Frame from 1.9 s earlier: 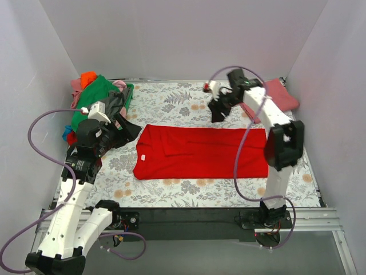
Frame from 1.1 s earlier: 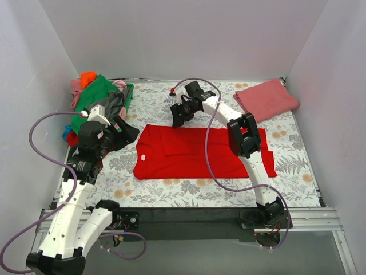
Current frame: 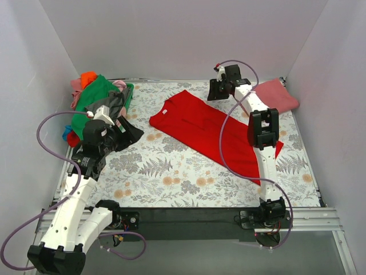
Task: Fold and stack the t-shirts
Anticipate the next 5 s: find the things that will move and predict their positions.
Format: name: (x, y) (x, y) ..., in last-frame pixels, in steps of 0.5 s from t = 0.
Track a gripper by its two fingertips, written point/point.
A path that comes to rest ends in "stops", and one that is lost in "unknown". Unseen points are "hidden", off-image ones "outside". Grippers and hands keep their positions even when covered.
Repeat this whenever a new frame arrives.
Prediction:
red t-shirt: (214, 135) (214, 135) (214, 135) (211, 139) (203, 148) (201, 146) (199, 143) stops
robot's left gripper: (130, 138)/(143, 131) (154, 161)/(162, 153) (155, 152)/(163, 143) (152, 151)/(160, 143) (149, 150)/(161, 141) (159, 128)/(166, 122) (161, 115)/(163, 113) (148, 111)/(156, 106) (153, 123)/(167, 123) (185, 194)/(196, 206) (183, 191)/(196, 204)
robot's right gripper: (207, 100)/(214, 99) (215, 139)/(220, 125) (244, 178)/(247, 169) (230, 180)/(230, 180) (203, 180)/(201, 172) (230, 141)/(234, 135) (227, 144)/(231, 138) (223, 145)/(228, 139) (230, 144)/(234, 139) (232, 165)/(239, 150) (243, 148)/(252, 139)

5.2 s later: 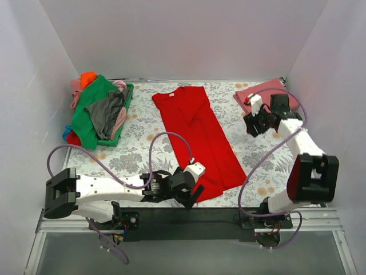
robot's left gripper: (182, 188)/(196, 200) (169, 175)/(186, 182) (163, 173)/(180, 178) (161, 173)/(178, 178) (170, 175)/(189, 187) (189, 192)/(199, 207) (190, 189)/(199, 201) (194, 190)/(202, 201) (197, 194)/(199, 196) (194, 200)/(195, 202) (192, 201)/(193, 203)
robot's right gripper: (247, 132)/(256, 125) (266, 122)/(268, 121) (263, 124)/(263, 124) (248, 118)/(248, 118) (239, 129)/(244, 125) (232, 162)/(238, 148) (232, 162)/(238, 148) (233, 162)/(239, 148) (234, 164)/(239, 150) (240, 194)/(234, 183) (236, 194)/(234, 191)

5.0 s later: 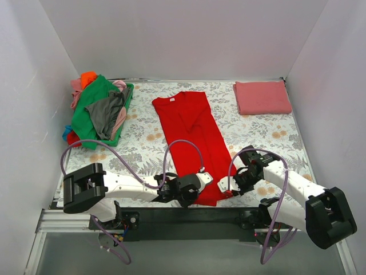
red t-shirt: (196, 147) (195, 141) (194, 135) (193, 129) (192, 128) stops
robot's left gripper: (192, 201)/(193, 203) (192, 195)/(193, 197) (183, 154)/(185, 155) (175, 140)/(177, 141) (175, 138)/(176, 138) (172, 137)/(173, 137) (153, 115)/(169, 116) (176, 150)/(183, 167) (176, 155)/(183, 170) (177, 155)/(182, 168) (177, 156)/(180, 163)
robot's right gripper: (236, 194)/(234, 191) (232, 185)/(232, 185) (213, 136)/(213, 136) (209, 124)/(209, 124) (206, 119)/(206, 119) (205, 118)/(205, 118) (206, 106)/(211, 99) (225, 150)/(223, 138) (222, 152)/(219, 139) stops

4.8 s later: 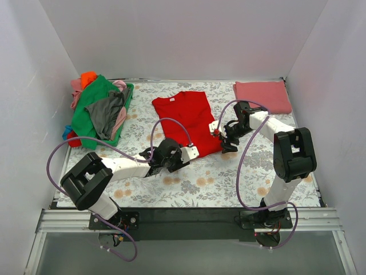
red t-shirt: (190, 125) (191, 128) (192, 133) (196, 149) (196, 156) (193, 143) (185, 132) (180, 129) (176, 127) (175, 126) (174, 125)
robot's left gripper: (177, 156)/(180, 164) (176, 155)/(180, 163) (179, 158)/(179, 160) (186, 188)/(187, 190) (186, 196)/(187, 198) (174, 151)/(175, 153) (162, 133)/(164, 134) (151, 132)/(153, 132) (147, 128)/(148, 128) (144, 128)/(146, 128) (139, 122)/(146, 123)
robot's right gripper: (222, 153)/(219, 141) (224, 152)/(221, 140) (220, 147)/(220, 147) (231, 177)/(231, 177) (229, 167)/(229, 167) (209, 122)/(209, 122) (199, 111)/(199, 111) (186, 106)/(186, 106) (182, 103)/(182, 103) (181, 103)/(181, 103) (181, 103)/(185, 97)

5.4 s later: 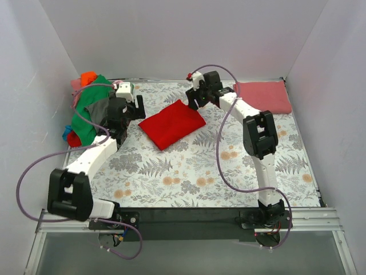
red t-shirt: (172, 124) (172, 124) (173, 124) (179, 124) (183, 125) (184, 126) (186, 127) (186, 127) (188, 126) stops
robot's left gripper: (126, 106)/(143, 106) (136, 131)/(151, 130) (138, 136)/(152, 133) (150, 137)/(160, 135) (169, 133)/(171, 132) (167, 140)/(169, 139) (163, 127)/(170, 126) (163, 131)/(169, 130) (164, 131)/(169, 131) (155, 126)/(162, 127) (149, 136)/(156, 137)
robot's right gripper: (189, 106)/(197, 100) (191, 106)/(198, 103) (189, 115)/(190, 115) (199, 116)/(199, 116) (200, 121)/(200, 121) (205, 124)/(205, 124) (207, 119)/(210, 117) (185, 126)/(185, 126) (189, 133)/(190, 132) (204, 118)/(214, 114) (204, 121)/(217, 119)

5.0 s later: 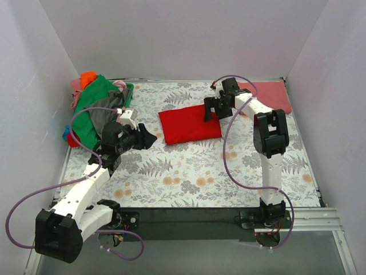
red t-shirt: (190, 124) (192, 124) (200, 120) (214, 103) (226, 96) (239, 90) (246, 89) (249, 87) (252, 86) stops
robot's right gripper: (205, 121)/(218, 119) (202, 127)/(202, 127) (215, 111)/(215, 111) (228, 92)/(228, 92) (239, 85)/(239, 85) (249, 76)/(249, 76) (257, 77)/(257, 77) (259, 74)/(259, 74) (262, 73)/(262, 73) (266, 73)/(266, 73) (269, 73)/(269, 73)

